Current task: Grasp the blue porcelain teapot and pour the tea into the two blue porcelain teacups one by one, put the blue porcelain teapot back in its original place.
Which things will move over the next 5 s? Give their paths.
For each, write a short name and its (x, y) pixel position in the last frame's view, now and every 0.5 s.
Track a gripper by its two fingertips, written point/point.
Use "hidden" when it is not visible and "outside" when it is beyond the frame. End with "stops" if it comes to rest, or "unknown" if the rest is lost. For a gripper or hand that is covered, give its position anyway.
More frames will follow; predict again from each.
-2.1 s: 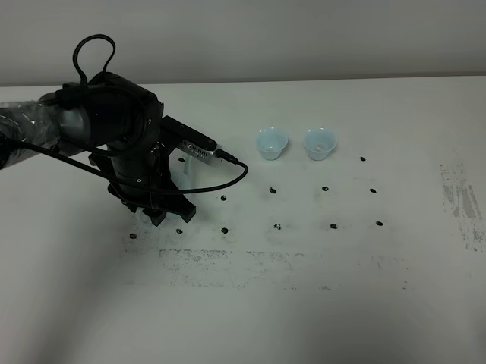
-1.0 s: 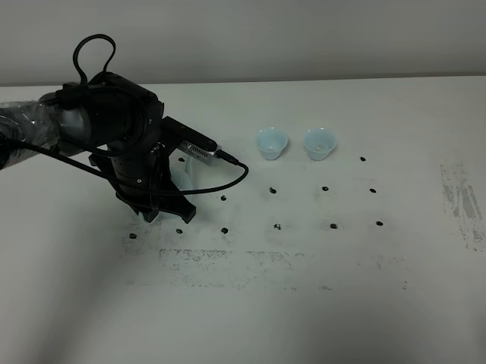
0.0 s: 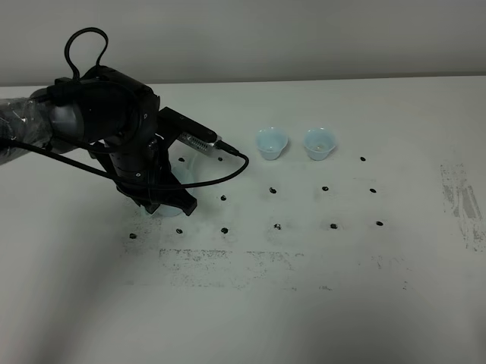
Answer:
pale blue porcelain teapot: (169, 189) (174, 181) (178, 168) (182, 155) (185, 143) (208, 124) (232, 105) (252, 97) (267, 95) (279, 95) (285, 97)
black robot gripper: (143, 207)/(152, 213) (149, 201)/(156, 207) (152, 180)/(157, 187) (155, 159)/(158, 167) (158, 138)/(159, 146) (181, 118)/(183, 126) (205, 97)/(206, 105) (226, 88)/(226, 97) (241, 84)/(240, 92) (254, 81)/(252, 89) (262, 81)/(259, 89)

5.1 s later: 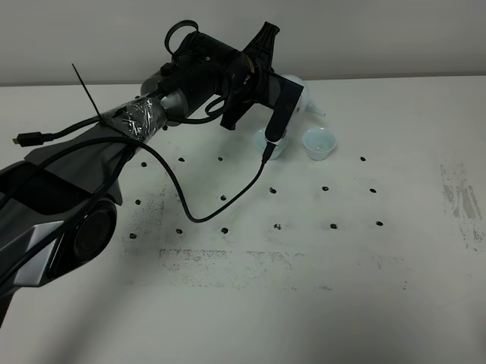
black robot gripper: (263, 81)/(260, 89) (270, 83)/(266, 90) (271, 81)/(267, 89) stops

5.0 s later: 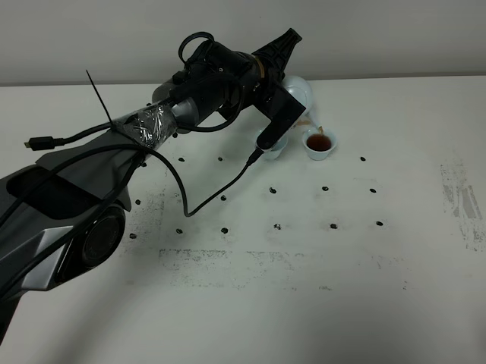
pale blue porcelain teapot: (291, 101) (292, 96) (298, 45) (355, 99) (352, 122) (346, 144) (334, 155) (291, 118) (213, 108) (217, 106) (226, 108)
black robot gripper: (273, 79)/(268, 86) (270, 76)/(266, 84) (270, 42)/(271, 51) (326, 97)/(329, 106) (324, 120)/(327, 129) (320, 142)/(322, 150) (309, 154)/(311, 162) (265, 117)/(268, 126) (185, 106)/(188, 115) (190, 98)/(191, 106) (199, 98)/(199, 106)

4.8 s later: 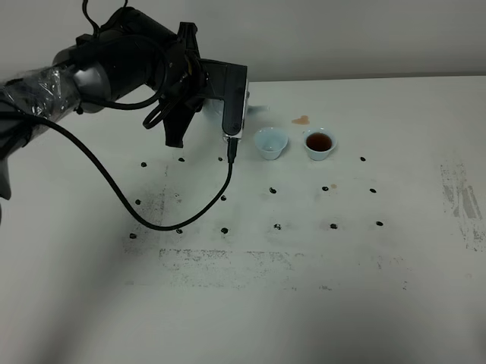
black robot gripper: (198, 98)/(198, 106) (201, 98)/(200, 106) (202, 98)/(200, 106) (203, 96)/(200, 105) (210, 93)/(207, 101) (210, 90)/(205, 96) stops

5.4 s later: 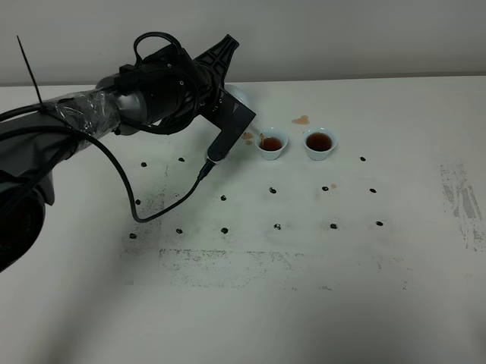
pale blue porcelain teapot: (230, 111) (230, 111) (230, 112) (221, 106) (206, 96) (192, 94) (184, 141) (186, 166) (188, 174) (185, 176) (181, 179)
black robot gripper: (213, 88)/(207, 94) (213, 88)/(207, 94) (211, 89)/(206, 96) (200, 92)/(198, 98) (182, 94)/(185, 100) (166, 104)/(173, 110) (162, 154)/(169, 159) (164, 180)/(172, 184) (167, 188)/(174, 193) (164, 191)/(172, 196) (160, 194)/(168, 199)

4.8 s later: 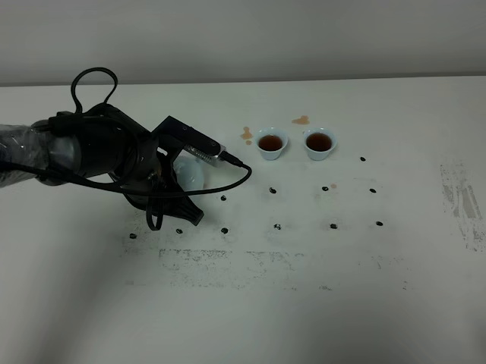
black robot gripper: (163, 193)/(170, 197) (158, 196)/(166, 200) (149, 196)/(167, 206) (135, 198)/(159, 211) (123, 203)/(148, 215) outside outside outside outside outside outside

